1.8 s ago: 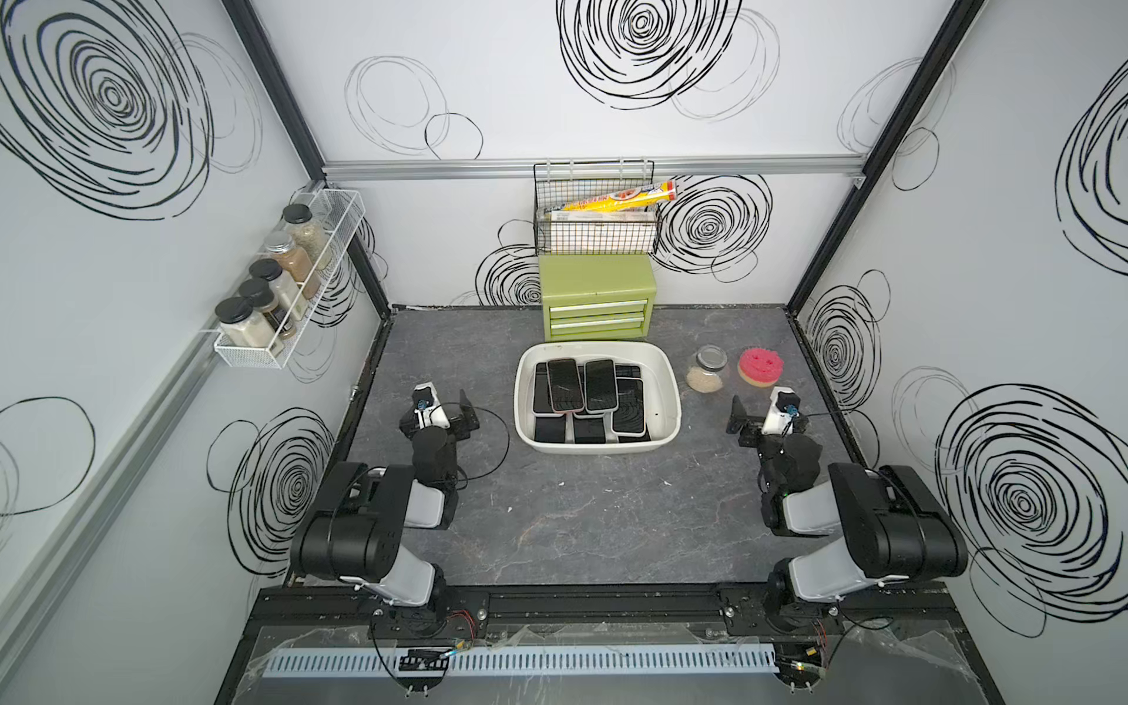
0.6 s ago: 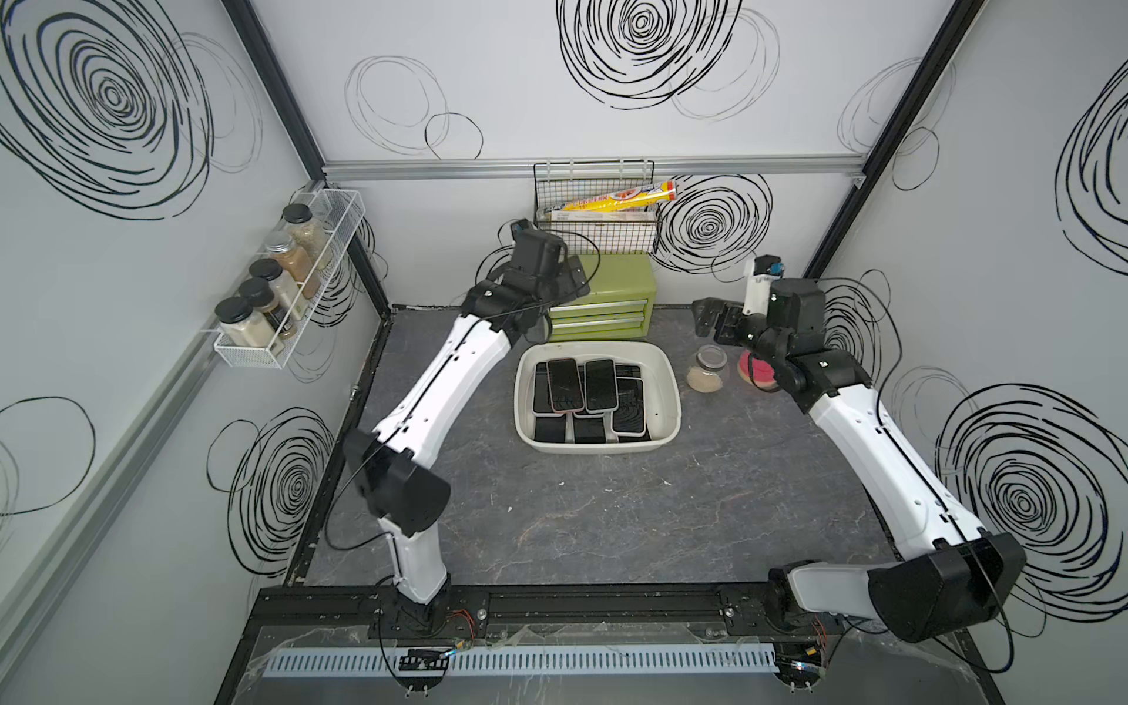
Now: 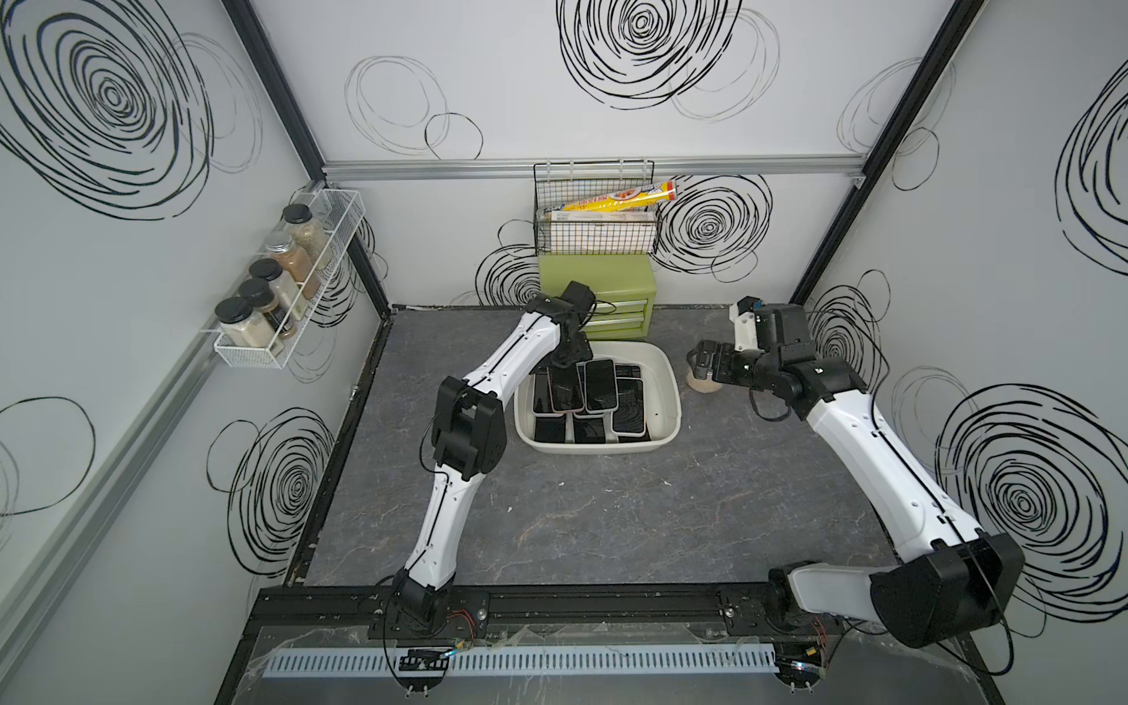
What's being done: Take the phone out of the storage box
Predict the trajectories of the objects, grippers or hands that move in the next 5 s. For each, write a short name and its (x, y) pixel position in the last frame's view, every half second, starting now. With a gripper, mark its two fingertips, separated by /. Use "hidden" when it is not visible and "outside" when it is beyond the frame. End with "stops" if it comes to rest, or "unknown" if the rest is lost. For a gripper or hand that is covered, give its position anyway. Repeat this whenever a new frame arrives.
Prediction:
robot's left gripper: (537, 367)/(577, 357) (542, 376)/(581, 368) (543, 377)/(581, 371) (544, 378)/(582, 373) (549, 378)/(578, 374) (554, 372)/(573, 369) (546, 369)/(581, 363) (551, 363)/(588, 358) (547, 377)/(583, 375) (547, 389)/(579, 389) (552, 386)/(585, 384)
robot's right gripper: (687, 358)/(730, 364) (685, 366)/(727, 371) (680, 367)/(720, 370) (678, 374)/(718, 376) (675, 378)/(714, 380) (636, 380)/(657, 384) (622, 392)/(643, 397) (625, 409)/(648, 412) (627, 414)/(649, 415) (628, 413)/(651, 414) (615, 418)/(632, 420)

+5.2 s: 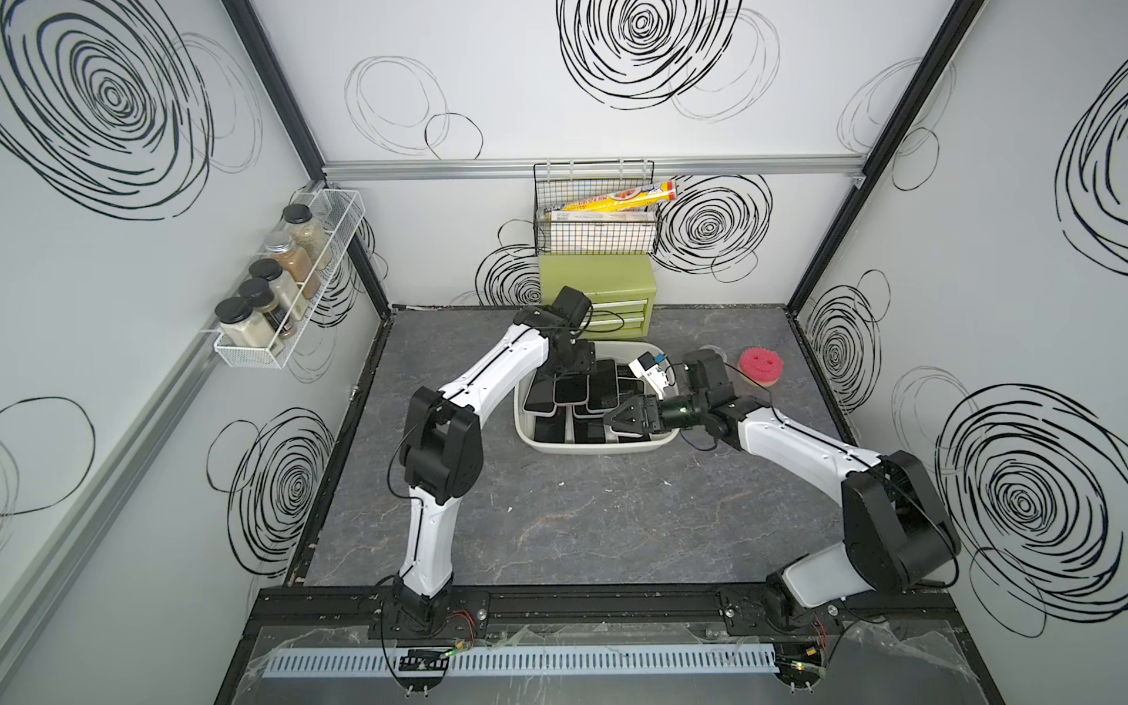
black phone with pink edge: (571, 377) (581, 389) (590, 393) (625, 377) (684, 404) (708, 418) (700, 419) (693, 419) stops
robot's left gripper: (557, 371)/(591, 368) (567, 383)/(601, 378) (577, 384)/(611, 377) (574, 369)/(615, 355) (549, 353)/(588, 335) (535, 371)/(574, 355) (530, 377)/(569, 362) (528, 384)/(567, 370) (526, 386)/(566, 372) (562, 382)/(604, 380) (574, 378)/(613, 376)
robot's right gripper: (605, 420)/(618, 422) (588, 400)/(599, 405) (583, 403)/(587, 405) (616, 396)/(618, 397) (699, 414)/(703, 415) (703, 448)/(707, 448) (684, 437)/(688, 438) (684, 434)/(692, 438) (697, 419)/(717, 427) (710, 395)/(736, 404) (689, 402)/(722, 410)

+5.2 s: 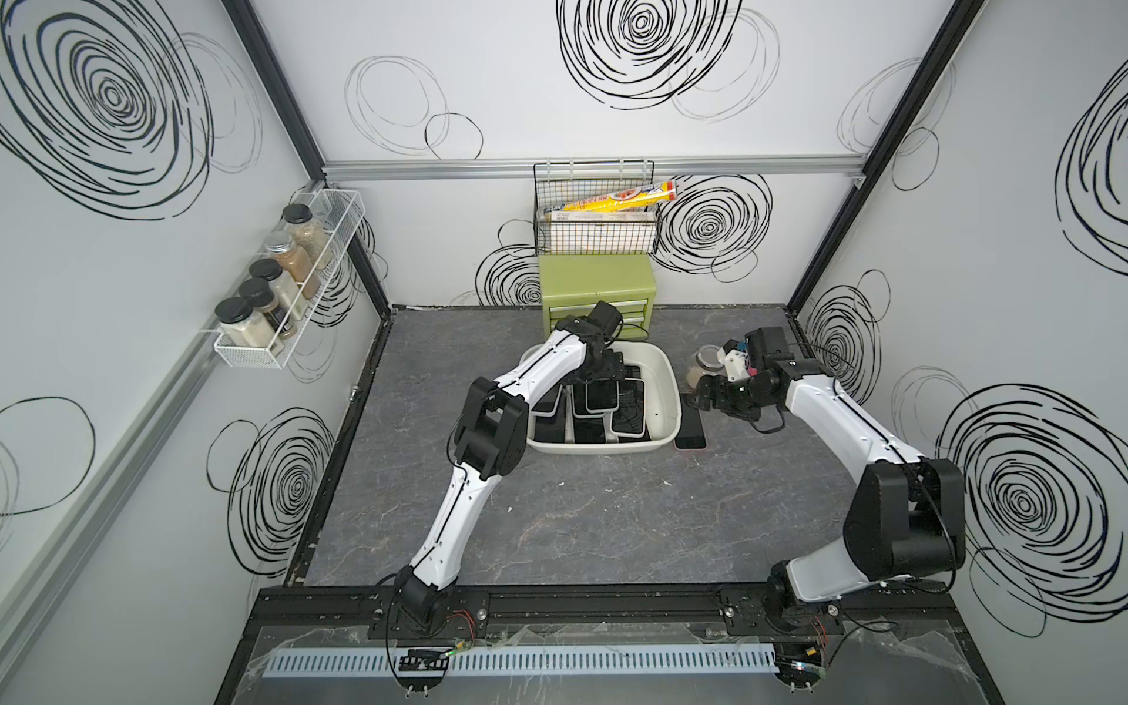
black phone with silver edge: (601, 384) (603, 384) (599, 381) (600, 378) (601, 372) (603, 377) (605, 377) (617, 380) (708, 386) (728, 401) (723, 413)
robot's left gripper: (577, 380)/(617, 377) (587, 384)/(627, 381) (588, 384)/(619, 382) (587, 384)/(618, 382) (589, 373)/(622, 368) (590, 378)/(624, 372) (591, 375)/(624, 367) (585, 362)/(626, 349) (547, 343)/(588, 326) (541, 379)/(582, 367) (537, 390)/(577, 378)
robot's right gripper: (688, 402)/(720, 410) (686, 403)/(717, 410) (686, 404)/(715, 410) (653, 398)/(676, 404) (613, 396)/(629, 405) (601, 397)/(614, 404) (605, 385)/(608, 387) (613, 395)/(615, 397) (715, 394)/(719, 396) (728, 430)/(732, 431) (723, 428)/(727, 428)

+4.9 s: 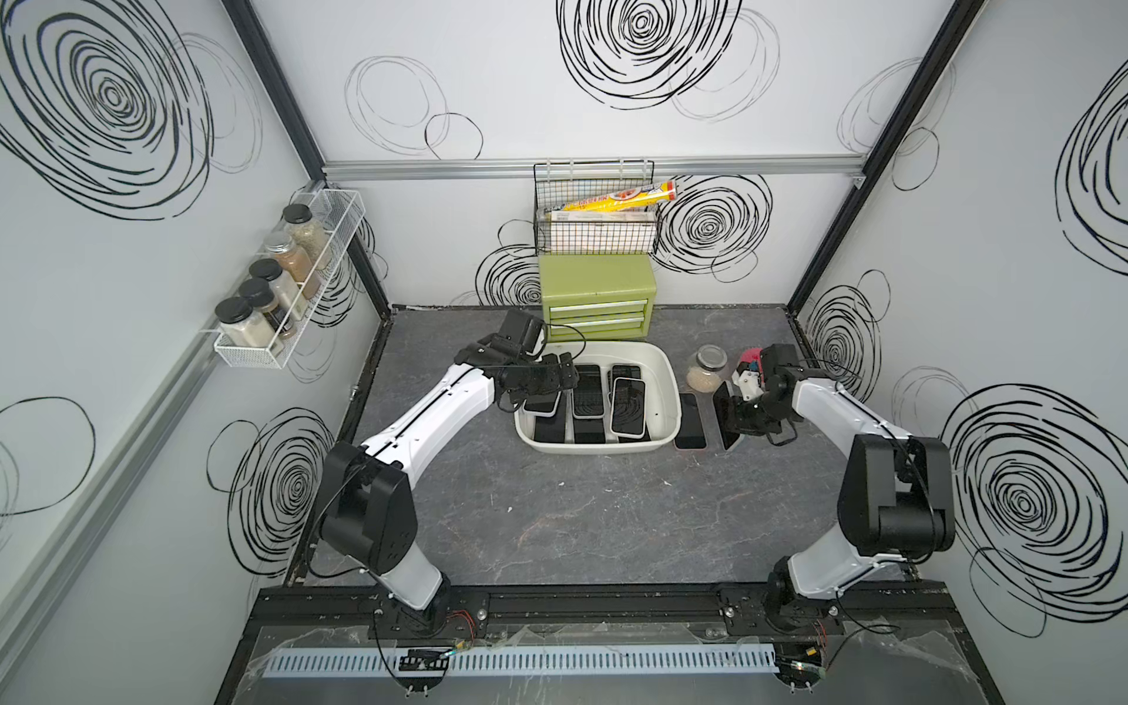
robot's left gripper: (537, 389)/(577, 377) (535, 391)/(575, 380) (535, 392)/(575, 381) (537, 392)/(578, 382) (565, 389)/(608, 389) (534, 378)/(577, 373) (520, 385)/(563, 377) (512, 387)/(555, 377) (507, 388)/(549, 378) (521, 394)/(562, 384) (574, 412)/(607, 400)
robot's right gripper: (726, 428)/(730, 428) (712, 424)/(716, 425) (720, 429)/(737, 433) (725, 421)/(748, 426) (701, 386)/(732, 393) (626, 381)/(667, 387) (612, 392)/(653, 396) (610, 394)/(650, 398) (613, 395)/(645, 397) (619, 387)/(651, 388) (609, 371)/(642, 374)

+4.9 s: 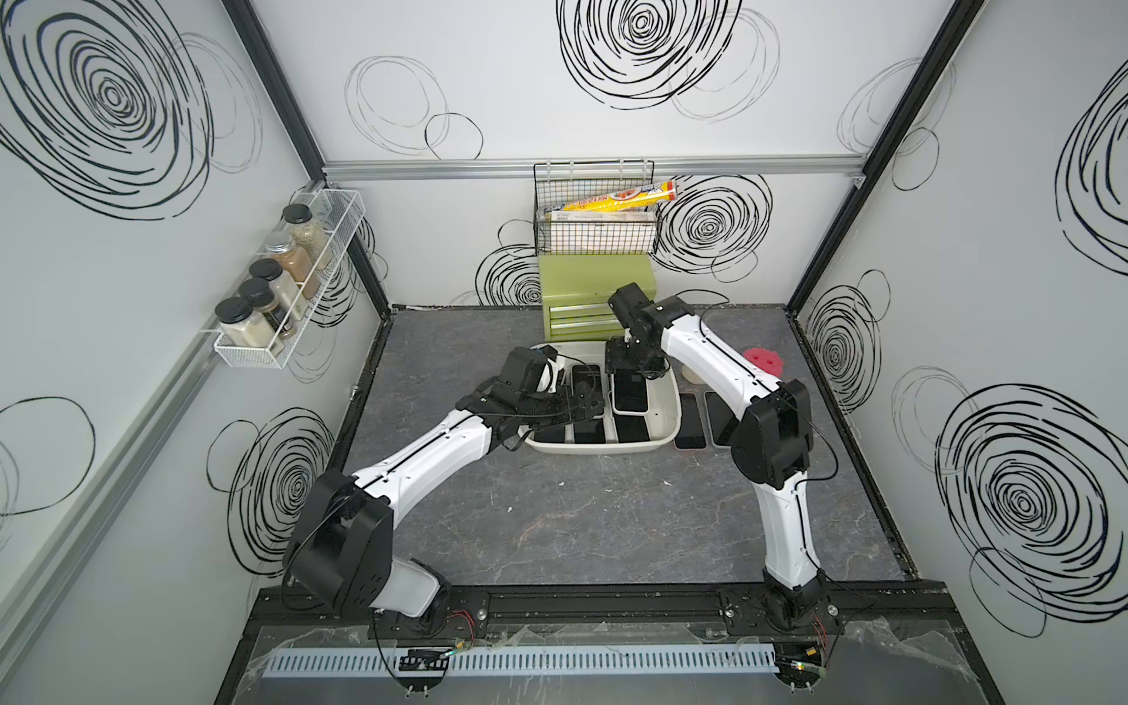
black phone with white edge: (629, 388) (624, 388) (633, 405) (636, 410) (638, 413) (640, 414) (641, 414) (641, 414) (640, 409) (636, 398) (620, 391)
robot's left gripper: (569, 413)/(603, 403) (592, 409)/(622, 395) (599, 408)/(628, 393) (581, 420)/(612, 406) (576, 423)/(606, 408) (575, 425)/(606, 410) (575, 425)/(606, 411) (573, 425)/(604, 411) (584, 422)/(613, 410) (610, 412)/(635, 402) (627, 403)/(638, 399)
robot's right gripper: (611, 369)/(644, 372) (604, 374)/(636, 378) (614, 392)/(646, 394) (618, 399)/(650, 400) (621, 401)/(655, 403) (628, 400)/(657, 401) (624, 403)/(660, 404) (627, 407)/(658, 408) (623, 390)/(654, 392) (615, 386)/(646, 389) (612, 382)/(642, 388)

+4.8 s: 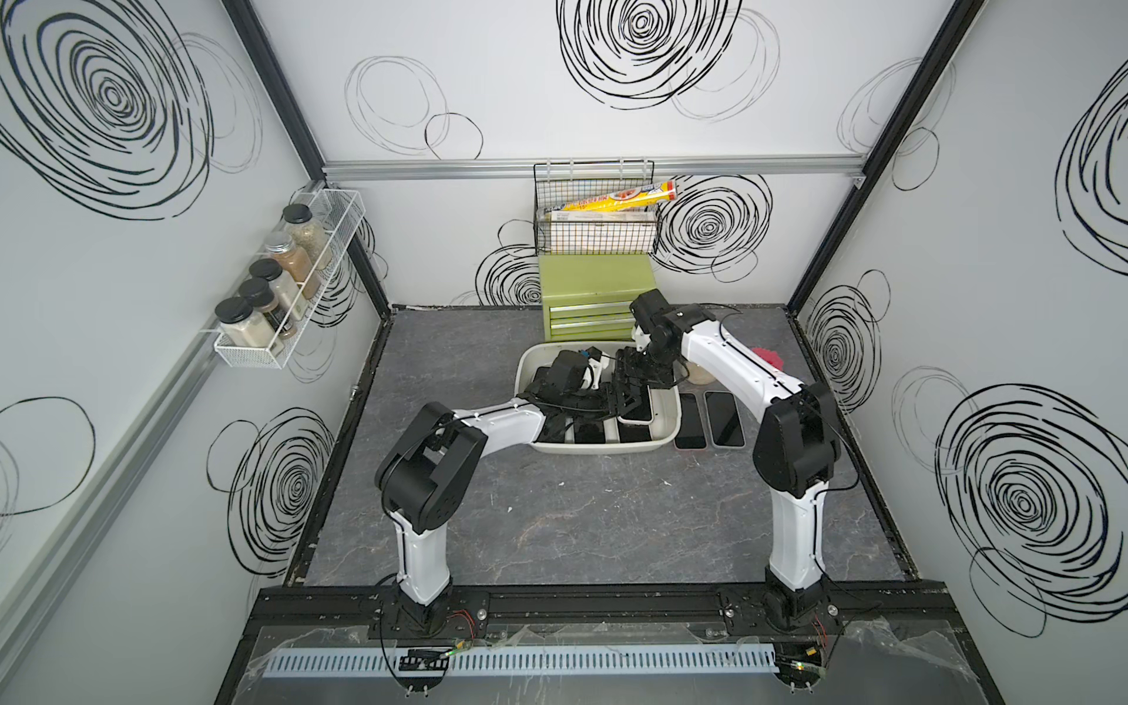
black phone with white edge: (633, 397) (600, 382) (568, 367) (502, 361) (497, 385) (500, 395) stops
robot's left gripper: (623, 405)/(640, 399) (626, 398)/(630, 395) (602, 390)/(606, 388) (494, 371)/(498, 368) (489, 407)/(494, 404) (502, 403)/(506, 401) (492, 407)/(518, 393) (478, 413)/(509, 394) (484, 392)/(517, 374) (491, 394)/(524, 376) (542, 384)/(573, 373)
robot's right gripper: (614, 382)/(644, 387) (608, 376)/(637, 383) (601, 358)/(632, 368) (624, 334)/(655, 346) (625, 356)/(656, 363) (630, 386)/(662, 393) (616, 381)/(652, 382) stops

